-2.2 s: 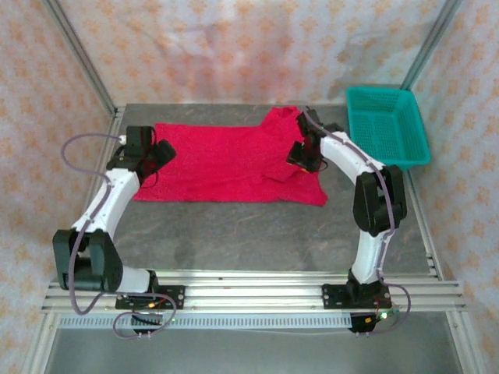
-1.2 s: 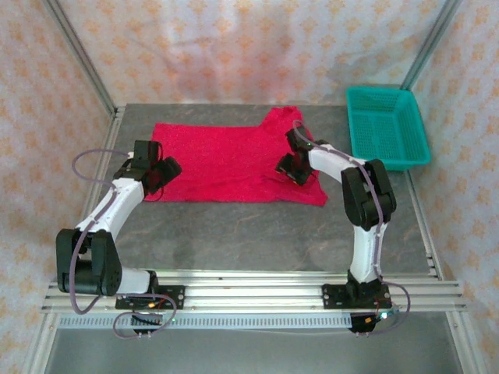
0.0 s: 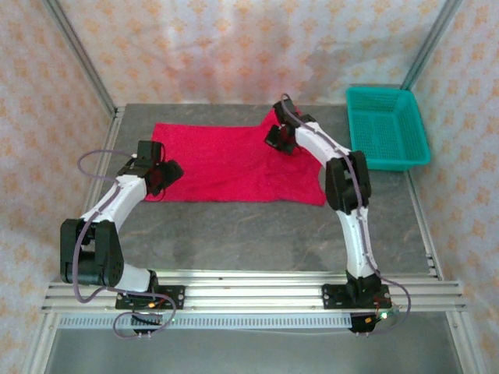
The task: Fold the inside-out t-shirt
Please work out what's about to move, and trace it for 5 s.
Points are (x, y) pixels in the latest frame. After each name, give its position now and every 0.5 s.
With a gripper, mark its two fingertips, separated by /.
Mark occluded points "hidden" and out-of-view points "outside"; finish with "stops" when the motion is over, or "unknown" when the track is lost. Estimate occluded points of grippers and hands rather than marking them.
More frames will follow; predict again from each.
red t-shirt: (235, 161) (235, 161) (235, 161) (235, 161) (235, 161) (235, 161) (235, 161) (235, 161) (235, 161) (238, 169) (243, 183)
robot's left gripper: (161, 184)/(176, 172) (168, 183)/(183, 172) (175, 185)/(189, 175) (177, 185)/(191, 176) (177, 185)/(191, 176) (177, 185)/(191, 176) (176, 184)/(190, 175) (167, 181)/(178, 169) (164, 187)/(174, 175) (158, 199)/(168, 186) (162, 169)/(176, 158)
robot's right gripper: (273, 146)/(273, 146) (263, 138)/(276, 142) (295, 152)/(302, 153) (295, 162)/(302, 162) (297, 156)/(297, 156) (293, 141)/(294, 141) (288, 141)/(301, 146) (314, 190)/(328, 196) (319, 194)/(320, 194) (325, 209)/(326, 209) (319, 180)/(337, 189)

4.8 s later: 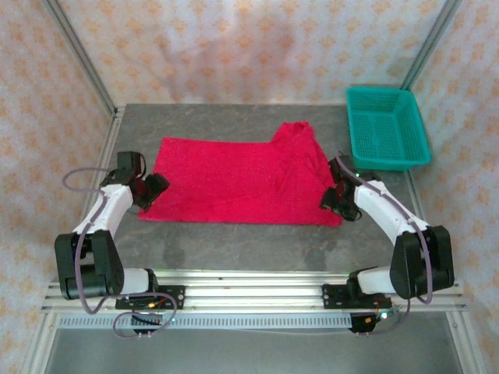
red t-shirt: (243, 180) (243, 187) (242, 194) (242, 198) (242, 198) (242, 198) (242, 198) (241, 198) (240, 202) (240, 205) (239, 208)
robot's left gripper: (152, 199)/(165, 187) (177, 166)/(190, 156) (173, 186)/(183, 175) (163, 191)/(175, 179) (156, 138)/(167, 129) (158, 151)/(169, 144) (164, 151)/(164, 151) (163, 148)/(163, 148) (154, 143)/(154, 142) (151, 167)/(151, 166) (147, 173)/(147, 173)
robot's right gripper: (327, 207)/(344, 214) (290, 161)/(304, 169) (294, 182)/(307, 191) (298, 186)/(313, 194) (303, 136)/(317, 143) (302, 136)/(316, 143) (299, 136)/(312, 142) (299, 133)/(300, 133) (306, 124)/(306, 124) (310, 163)/(311, 163) (318, 182)/(319, 182)

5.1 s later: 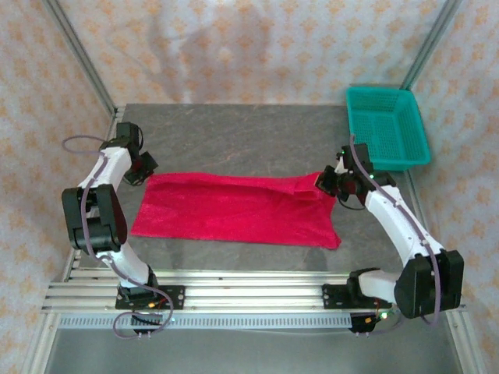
robot's left gripper: (147, 175)/(147, 175) (147, 185)/(148, 185) (146, 188)/(146, 188) (139, 199)/(153, 189) (176, 184)/(186, 177) (166, 179)/(177, 169) (167, 185)/(178, 176) (168, 185)/(180, 176) (170, 185)/(181, 176) (171, 186)/(182, 177) (165, 195)/(175, 185)
robot's right gripper: (318, 184)/(318, 184) (318, 199)/(319, 199) (321, 203)/(322, 203) (319, 205)/(330, 214) (311, 185)/(316, 189) (304, 180)/(311, 184) (291, 205)/(300, 208) (293, 211)/(294, 211) (281, 216)/(283, 216) (275, 206)/(290, 211) (286, 215)/(302, 222)

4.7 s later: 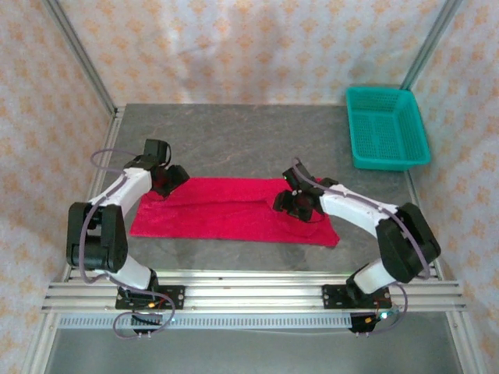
red t-shirt: (236, 210) (236, 210) (236, 210) (236, 210) (236, 210) (235, 209) (243, 210) (250, 209) (253, 208) (236, 208) (223, 207)
robot's left gripper: (172, 188)/(184, 179) (161, 191)/(171, 181) (158, 188)/(170, 177) (160, 188)/(171, 177) (160, 187)/(171, 178) (161, 187)/(170, 179) (178, 195)/(187, 187) (208, 184)/(216, 178) (197, 182)/(205, 175) (173, 181)/(180, 173) (160, 189)/(166, 180)
robot's right gripper: (278, 208)/(294, 214) (293, 205)/(317, 216) (314, 205)/(335, 214) (308, 208)/(325, 214) (311, 207)/(331, 213) (311, 207)/(317, 209) (325, 204)/(326, 204) (340, 192)/(340, 193) (320, 184)/(320, 184) (277, 176)/(277, 176) (225, 174)/(226, 174)

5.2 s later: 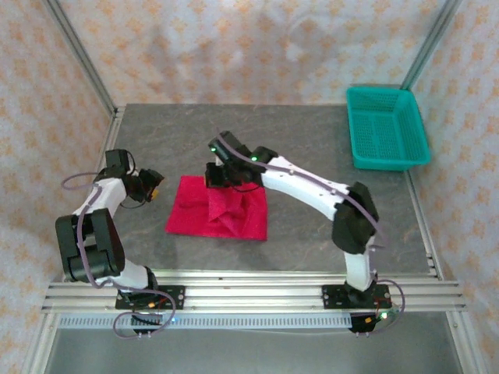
robot's left gripper: (157, 190)/(162, 181) (151, 190)/(157, 181) (195, 185)/(202, 181) (194, 206)/(206, 201) (185, 209)/(185, 209) (162, 227)/(173, 222) (180, 199)/(191, 194) (180, 190)/(181, 190) (162, 182)/(170, 178) (205, 184)/(213, 180) (182, 205)/(192, 200)
robot's right gripper: (208, 181)/(209, 181) (183, 184)/(204, 182) (253, 195)/(257, 196) (246, 200)/(249, 201) (249, 198)/(252, 199) (248, 196)/(251, 197) (248, 196)/(250, 197) (248, 195)/(251, 197) (248, 196)/(251, 197) (248, 195)/(251, 196) (261, 193)/(264, 194)

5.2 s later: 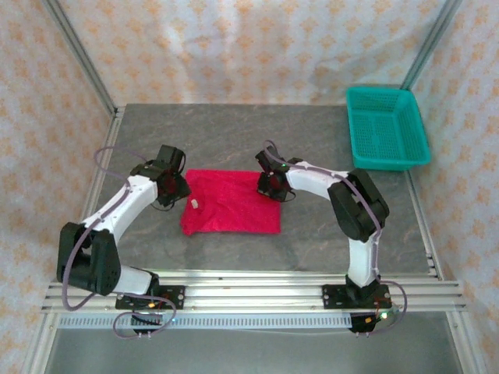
red t-shirt: (232, 201) (239, 197) (246, 193) (251, 191) (251, 191) (252, 191) (253, 190) (254, 177) (245, 141) (242, 158) (242, 180)
robot's left gripper: (172, 198)/(183, 193) (211, 207)/(221, 201) (216, 189)/(225, 187) (225, 158)/(240, 154) (198, 161)/(212, 154) (214, 167)/(223, 160) (229, 163)/(233, 159) (232, 151)/(233, 150) (228, 88)/(229, 87) (225, 171)/(226, 171) (219, 173)/(219, 173)
robot's right gripper: (264, 192)/(267, 194) (259, 178)/(264, 179) (275, 204)/(279, 206) (280, 202)/(287, 205) (279, 159)/(295, 166) (269, 157)/(282, 162) (268, 158)/(274, 161) (272, 151)/(272, 151) (271, 96)/(271, 97) (260, 165)/(261, 165) (263, 167)/(263, 167)

